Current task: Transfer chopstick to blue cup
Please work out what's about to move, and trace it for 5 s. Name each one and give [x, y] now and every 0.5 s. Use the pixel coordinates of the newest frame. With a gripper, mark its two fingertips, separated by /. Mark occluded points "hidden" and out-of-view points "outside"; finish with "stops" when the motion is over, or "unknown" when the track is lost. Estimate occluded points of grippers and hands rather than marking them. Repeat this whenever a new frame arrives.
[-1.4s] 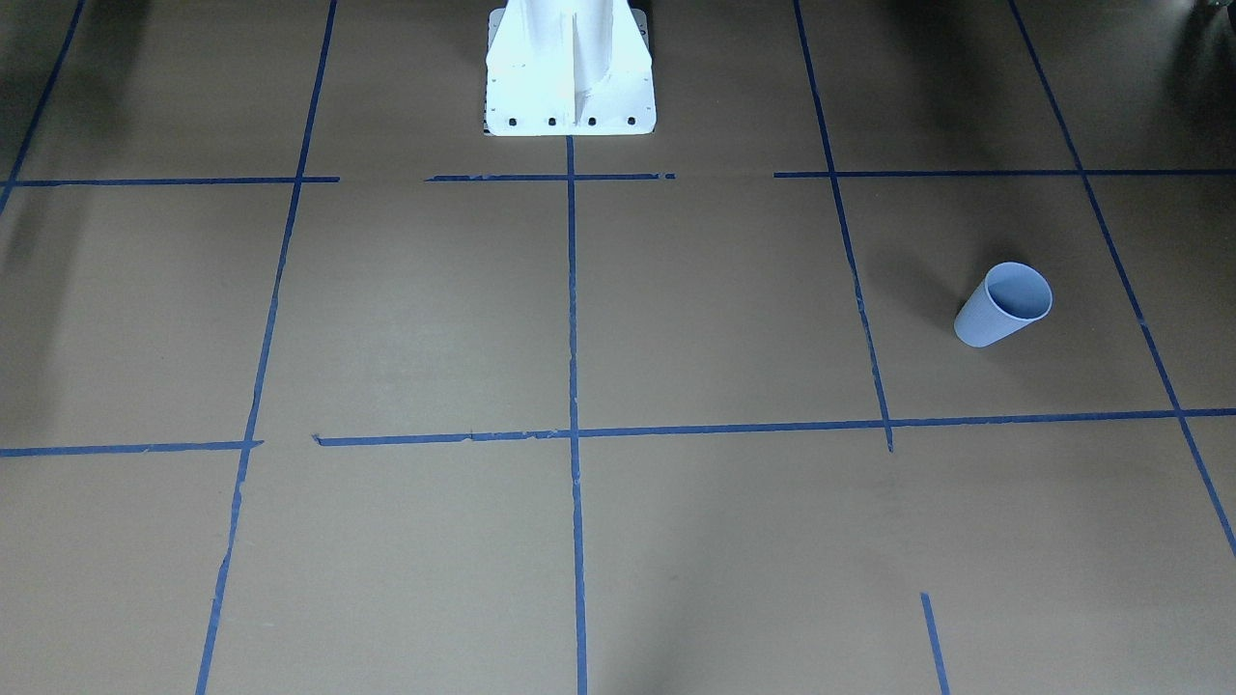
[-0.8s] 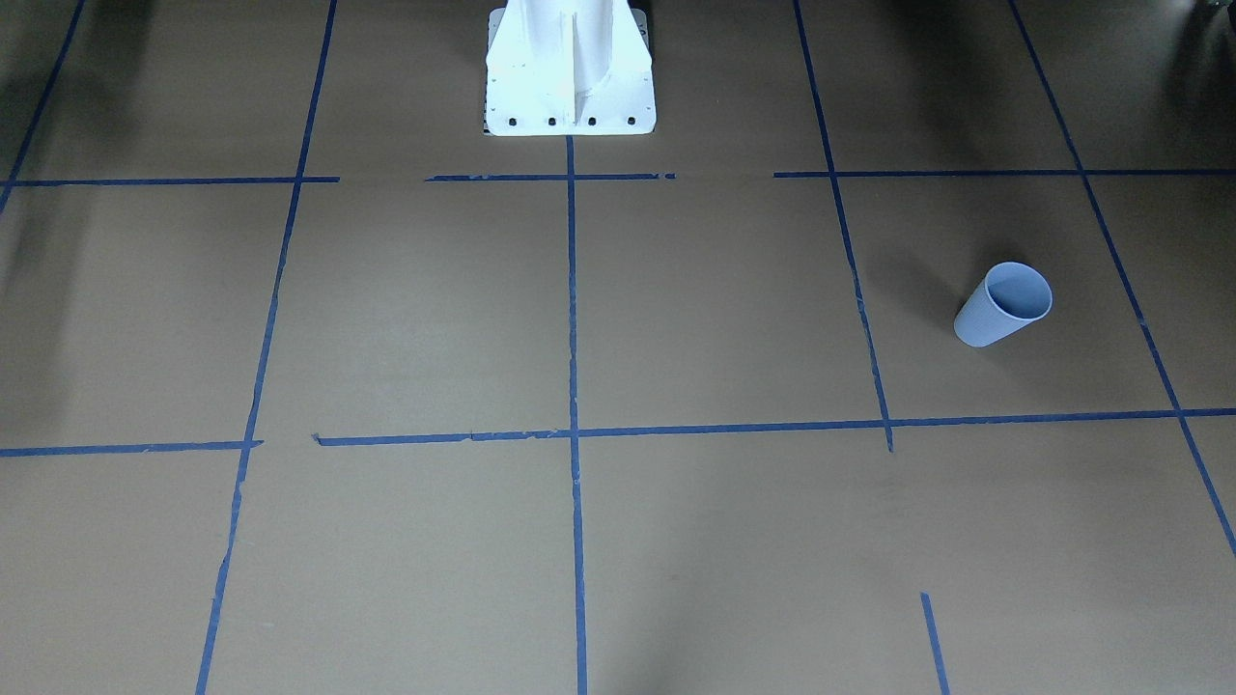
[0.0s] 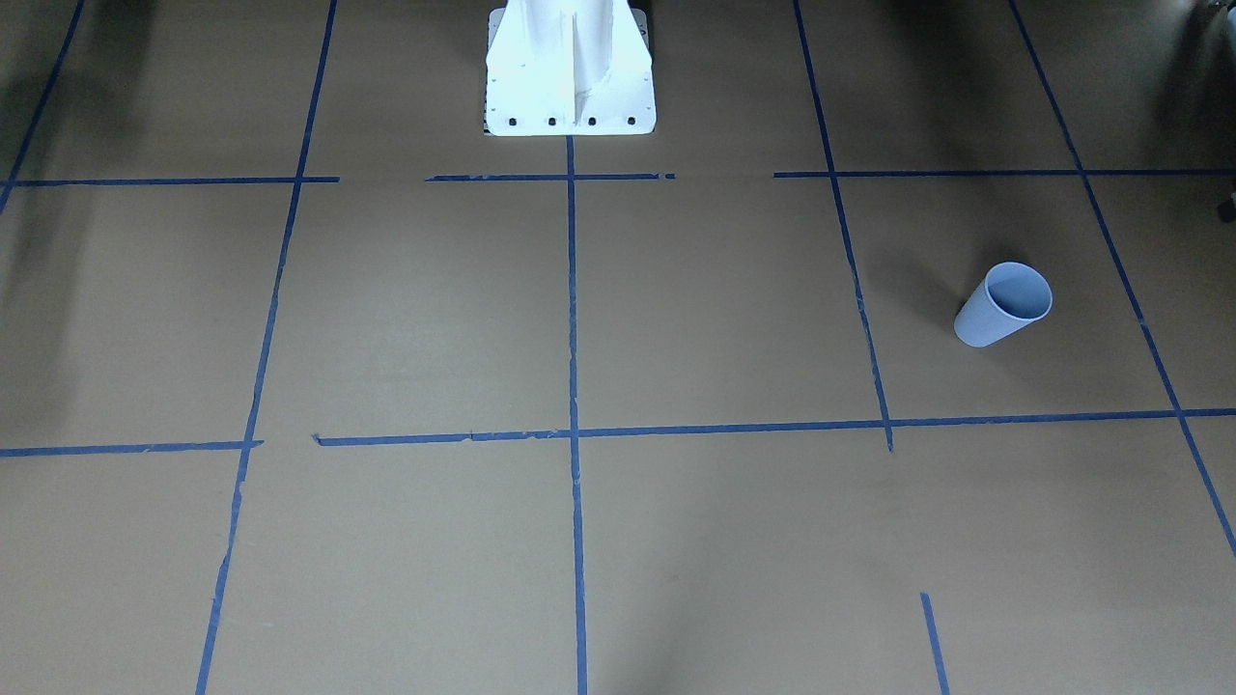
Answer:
blue cup: [1002, 305] [1002, 305] [1002, 305] [972, 318] [894, 340] [691, 326] [614, 315] [584, 305] [577, 300] stops
robot's left gripper: outside/[1225, 219] [1156, 275]/[1090, 272] [1099, 301]/[1037, 298] [1043, 314]/[999, 311] [918, 345]/[915, 346] [706, 328]/[703, 329] [616, 307]/[612, 307] [610, 303]/[607, 303] [602, 292]/[599, 292] [626, 258]/[581, 255] [714, 234]/[636, 229]

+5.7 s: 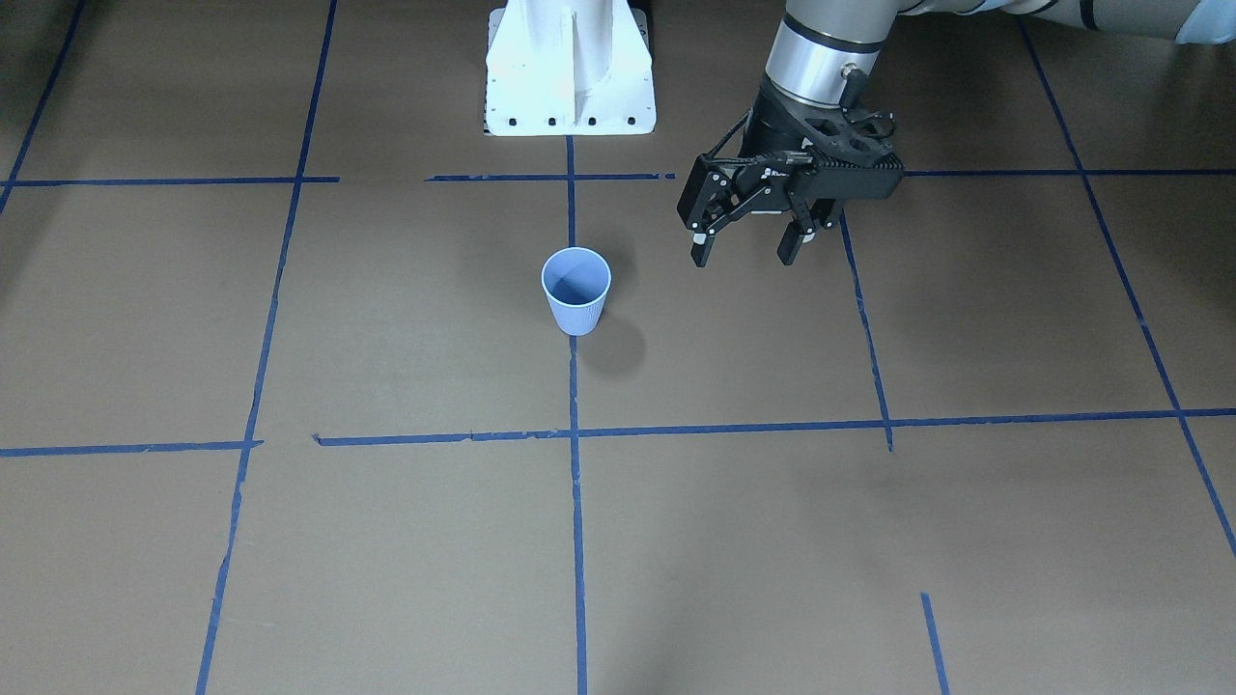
pink chopstick: hidden hidden hidden hidden hidden hidden hidden hidden hidden [6, 471] [142, 404]
robot's left gripper: [778, 261]/[699, 261] [785, 264]/[706, 266] [787, 266]/[709, 269] [783, 269]/[705, 270] [781, 268]/[703, 269] [779, 268]/[702, 269] [773, 270]/[697, 272] [772, 271]/[696, 273] [773, 274]/[698, 276] [794, 284]/[719, 286] [836, 308]/[761, 313]
robot's right gripper: outside outside outside outside outside outside outside outside outside outside [67, 310]/[58, 317]

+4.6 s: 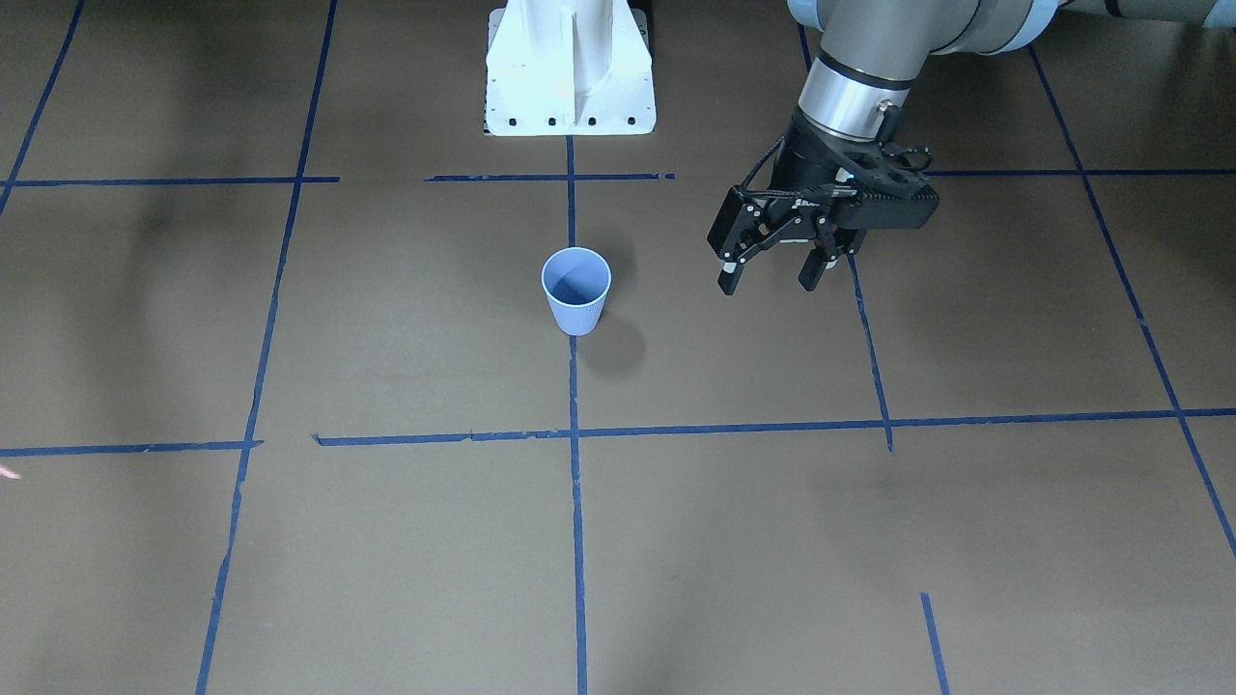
pink chopstick: [6, 471] [167, 391] [327, 311] [462, 245] [508, 225] [524, 230] [535, 240] [545, 249] stops
robot's left gripper: [799, 287]/[725, 289] [838, 312]/[764, 317] [857, 340]/[785, 346] [867, 352]/[796, 359] [866, 357]/[795, 363] [867, 359]/[796, 365] [867, 361]/[796, 368] [867, 367]/[796, 373] [905, 375]/[831, 378] [1037, 375]/[961, 368] outside/[1168, 339]
robot's right gripper: outside [118, 304]/[109, 311] [318, 225]/[311, 232] [406, 178]/[400, 184] [452, 156]/[446, 162] [472, 165]/[467, 171] [492, 175]/[487, 182] [504, 164]/[469, 202] [380, 203]/[305, 251] [110, 255]/[1, 282] outside

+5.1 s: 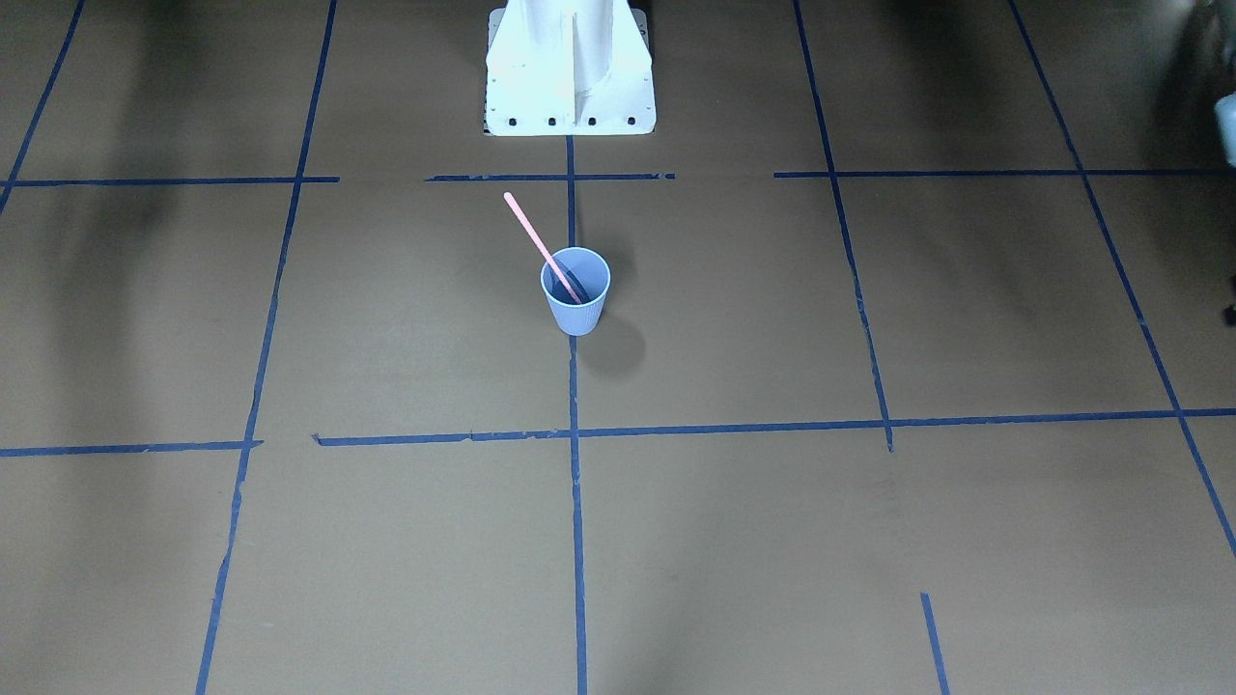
robot's left gripper: outside/[1228, 325] outside outside outside outside outside outside outside outside stops

